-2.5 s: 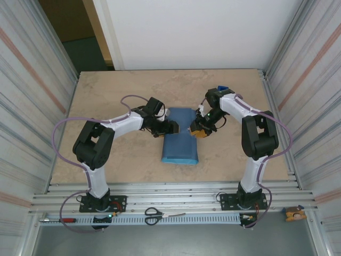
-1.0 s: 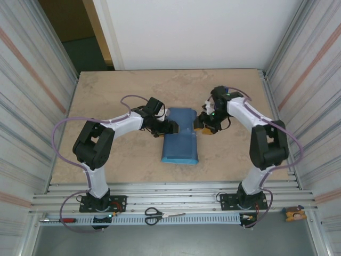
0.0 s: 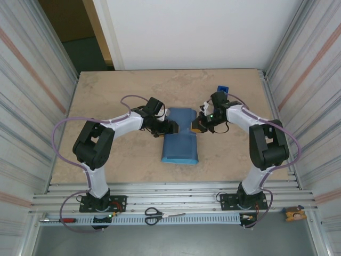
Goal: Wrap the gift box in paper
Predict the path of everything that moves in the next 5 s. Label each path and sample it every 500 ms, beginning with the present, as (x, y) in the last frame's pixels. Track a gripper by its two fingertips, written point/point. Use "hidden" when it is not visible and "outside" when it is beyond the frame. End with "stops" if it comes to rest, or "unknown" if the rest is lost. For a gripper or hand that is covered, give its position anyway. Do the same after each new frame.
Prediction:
robot's right gripper: (190, 129)/(190, 129) (190, 134)/(190, 134) (188, 131)/(188, 131) (186, 127)/(186, 127) (190, 128)/(190, 128) (194, 134)/(194, 134) (199, 131)/(199, 131) (197, 137)/(197, 137) (198, 134)/(198, 134) (197, 133)/(197, 133) (195, 132)/(197, 133)

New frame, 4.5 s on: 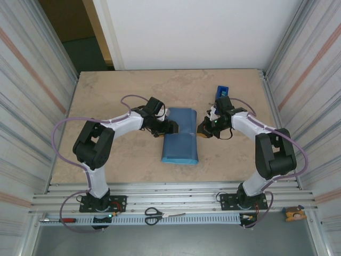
robot's left gripper: (167, 135)/(177, 133) (167, 135)/(177, 133) (167, 135)/(177, 133) (167, 135)/(178, 133) (164, 136)/(178, 133) (164, 135)/(176, 131) (164, 133)/(176, 129) (152, 130)/(167, 127) (142, 131)/(156, 126) (155, 135)/(169, 131) (160, 133)/(176, 130)
robot's right gripper: (196, 133)/(197, 133) (195, 132)/(197, 133) (197, 131)/(200, 133) (194, 133)/(197, 135) (195, 123)/(204, 129) (188, 122)/(194, 125) (189, 118)/(198, 122) (213, 120)/(229, 124) (207, 131)/(221, 134) (202, 142)/(215, 144) (200, 145)/(212, 147)

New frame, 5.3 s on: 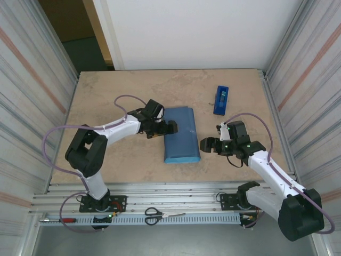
robot's right gripper: (200, 145)/(212, 147) (200, 146)/(212, 148) (199, 146)/(211, 148) (198, 144)/(210, 146) (195, 147)/(204, 147) (194, 148)/(202, 148) (194, 149)/(200, 149) (194, 149)/(199, 148) (196, 148)/(202, 147) (198, 145)/(204, 144) (199, 146)/(204, 145)

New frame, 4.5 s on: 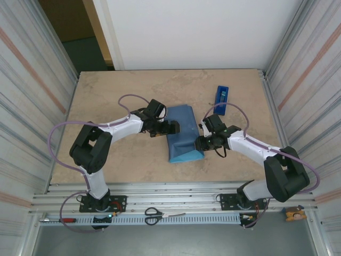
robot's left gripper: (163, 134)/(177, 132) (164, 134)/(178, 132) (168, 131)/(180, 130) stops

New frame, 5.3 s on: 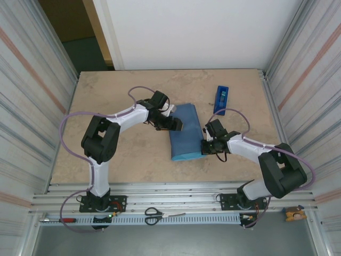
robot's right gripper: (203, 149)/(204, 149) (205, 151)/(205, 151) (205, 149)/(211, 149) (205, 147)/(212, 147) (201, 146)/(207, 145) (202, 148)/(205, 147) (203, 148)/(204, 148) (204, 148)/(206, 148) (205, 150)/(205, 150) (205, 151)/(207, 151) (204, 151)/(210, 150)

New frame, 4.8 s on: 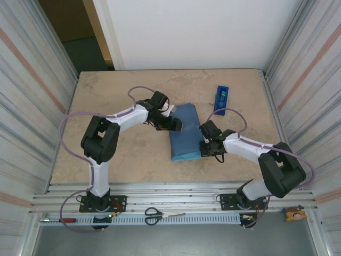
robot's left gripper: (169, 130)/(180, 131) (169, 130)/(180, 130) (168, 129)/(180, 130) (164, 128)/(178, 128) (165, 127)/(179, 126) (156, 130)/(171, 130) (159, 144)/(174, 146) (163, 150)/(175, 152) (164, 149)/(173, 151) stops
robot's right gripper: (205, 151)/(206, 151) (211, 147)/(218, 147) (202, 133)/(214, 137) (194, 130)/(204, 134) (190, 136)/(201, 139) (187, 128)/(202, 129) (186, 130)/(200, 132) stops

